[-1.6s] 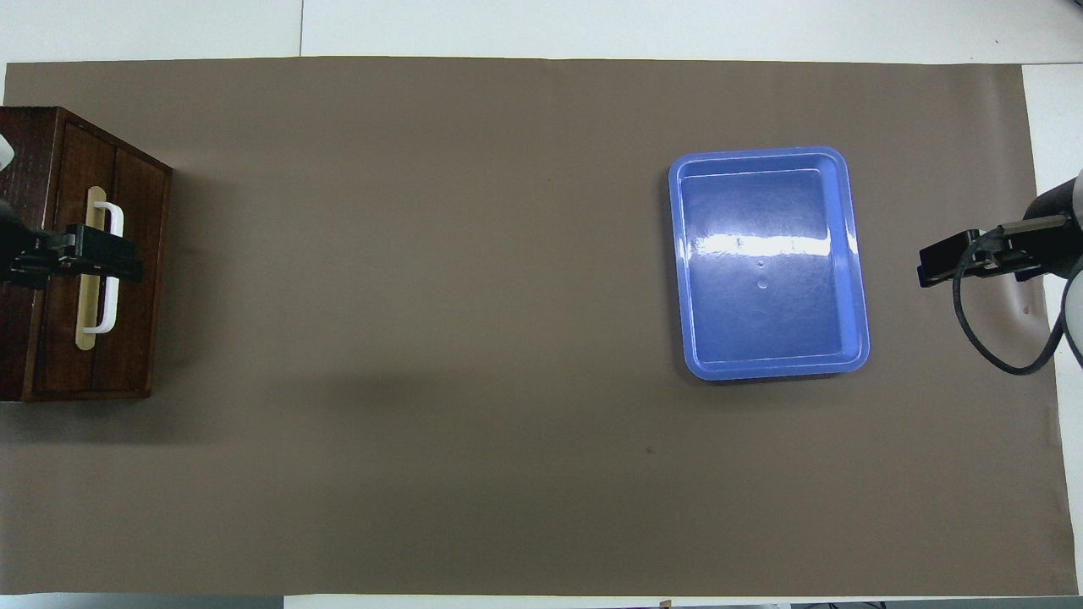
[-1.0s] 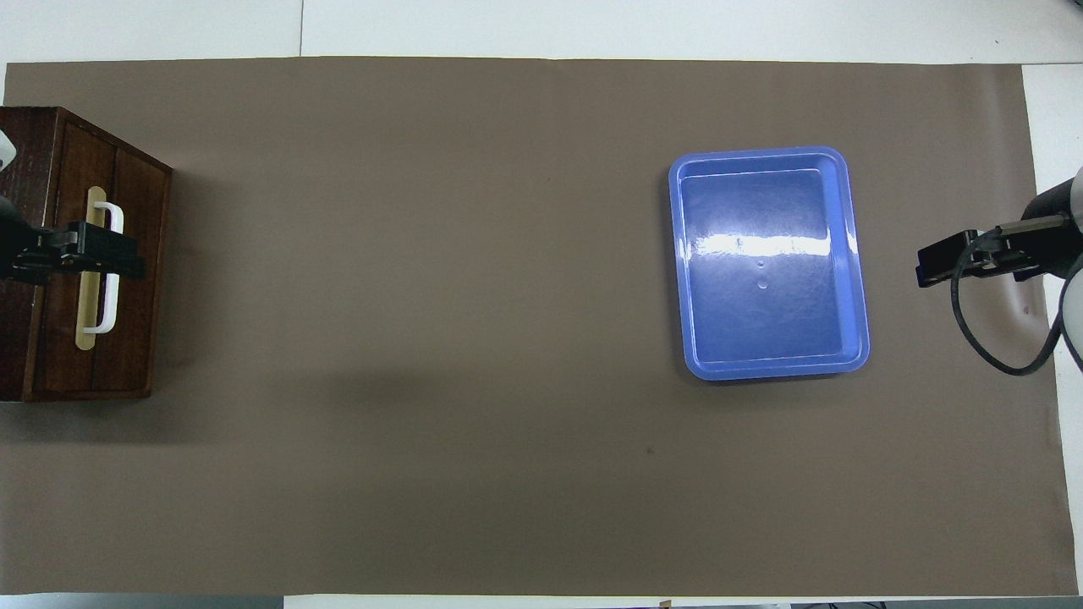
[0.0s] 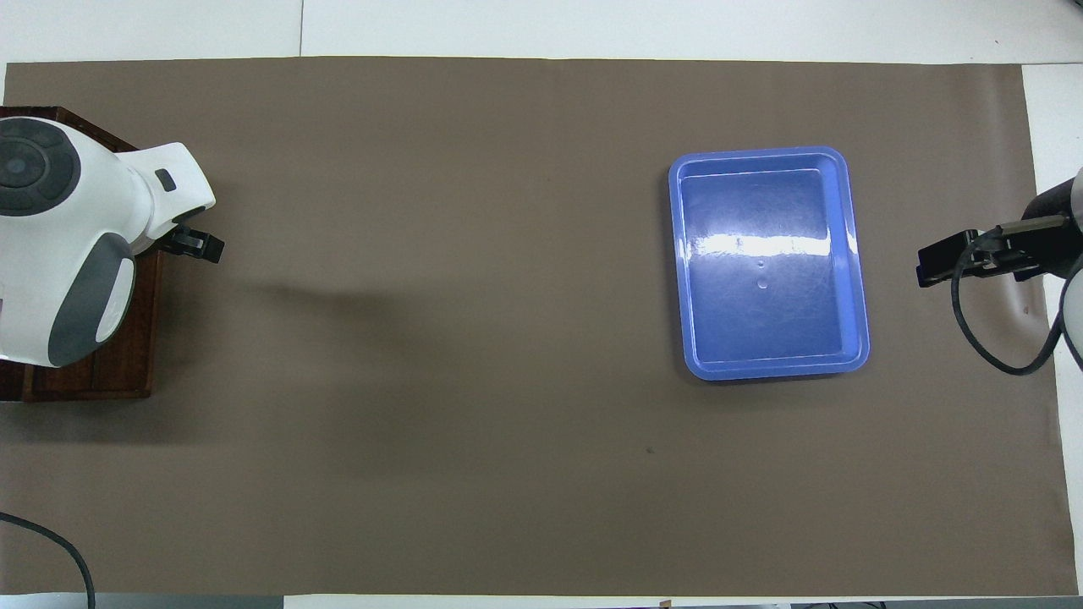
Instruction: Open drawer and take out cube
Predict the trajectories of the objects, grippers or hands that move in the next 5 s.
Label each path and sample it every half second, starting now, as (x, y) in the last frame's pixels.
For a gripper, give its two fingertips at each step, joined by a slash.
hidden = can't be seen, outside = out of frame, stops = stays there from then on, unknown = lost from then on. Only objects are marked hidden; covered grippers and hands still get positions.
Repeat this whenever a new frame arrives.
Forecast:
wooden drawer with white handle: (81, 264) (81, 264) (81, 264) (96, 264) (123, 264) (135, 264) stops
yellow cube: hidden hidden hidden hidden hidden hidden (162, 274) (162, 274) (162, 274) (162, 274) (188, 261)
robot's left gripper: (197, 247)/(120, 224) (179, 255)/(104, 225) (165, 264)/(90, 237) (220, 266)/(148, 248) (295, 265)/(225, 256) (313, 268)/(243, 262) (264, 192)/(188, 216) (135, 202)/(91, 267) (112, 223)/(113, 294) (148, 246)/(152, 309) (127, 243)/(132, 283)
robot's right gripper: (1014, 270)/(924, 276) (1015, 270)/(925, 276) (1013, 276)/(924, 283) (951, 278)/(874, 306) (930, 275)/(857, 311) (907, 267)/(852, 321) (880, 252)/(847, 323) (855, 250)/(833, 327) (758, 272)/(755, 352) (665, 298)/(674, 376) (583, 316)/(596, 392)

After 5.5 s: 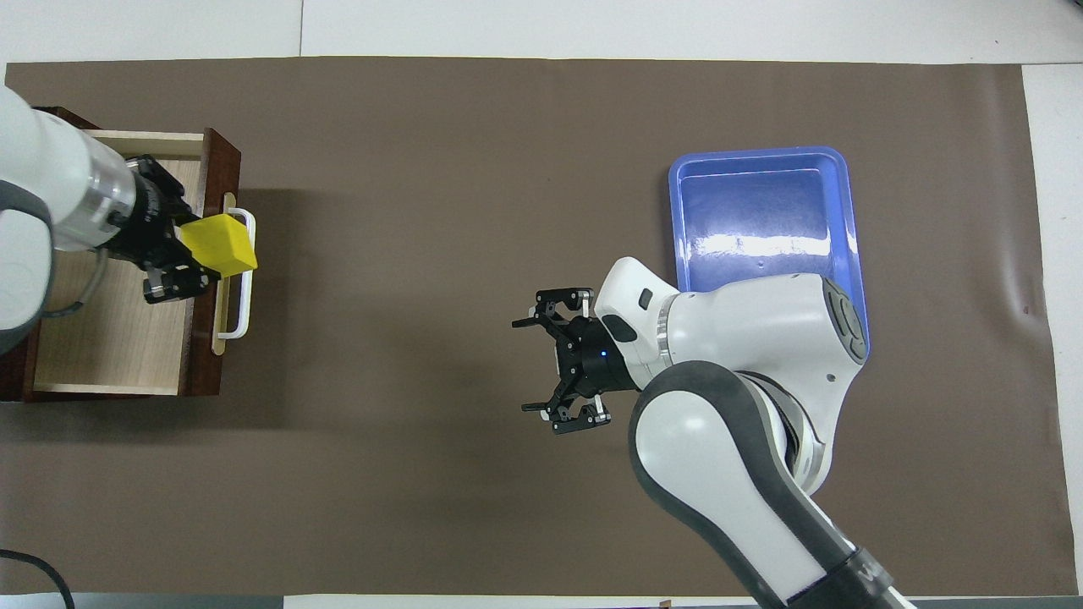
wooden drawer with white handle: (137, 264) (137, 264) (137, 264) (137, 264) (137, 264) (137, 264) (137, 264) (137, 264) (136, 264) (125, 264) (92, 263)
yellow cube: (220, 245) (381, 328) (430, 356) (440, 366) (442, 366) (442, 363) (441, 361) (464, 343) (599, 280) (739, 243) (774, 237)
robot's left gripper: (191, 227)/(200, 271) (364, 310)/(373, 352) (405, 341)/(418, 383) (414, 351)/(425, 393) (416, 349)/(428, 391) (415, 346)/(427, 388) (405, 333)/(423, 393) (311, 284)/(335, 356) (263, 241)/(269, 310) (202, 231)/(204, 300) (107, 226)/(113, 295)
robot's right gripper: (517, 326)/(527, 402) (473, 330)/(483, 406) (445, 314)/(456, 389) (434, 313)/(449, 387) (432, 325)/(448, 397) (430, 343)/(440, 386) (429, 341)/(439, 384) (440, 330)/(450, 373) (603, 255)/(607, 296) (743, 224)/(743, 262) (764, 223)/(765, 258)

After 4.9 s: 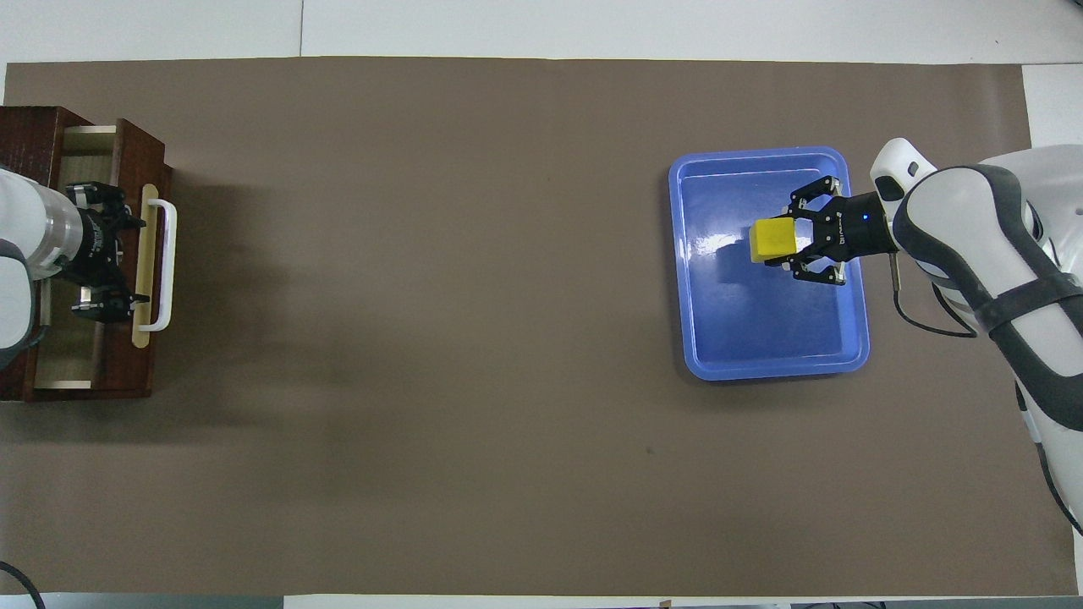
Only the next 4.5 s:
robot's left gripper: (131, 224)/(136, 293) (72, 229)/(76, 299) (37, 202)/(9, 280) (115, 237)/(35, 286) (143, 278)/(51, 302) (150, 273)/(59, 288) (145, 275)/(55, 286) (148, 275)/(58, 284) (142, 275)/(51, 285) (138, 275)/(47, 285)
robot's right gripper: (765, 224)/(765, 259) (769, 212)/(770, 248) (780, 218)/(781, 252) (781, 216)/(783, 263) (783, 207)/(784, 265) (826, 181)/(813, 243) (909, 172)/(877, 234) (1031, 233)/(961, 277) outside/(989, 306) (1070, 265)/(973, 274)

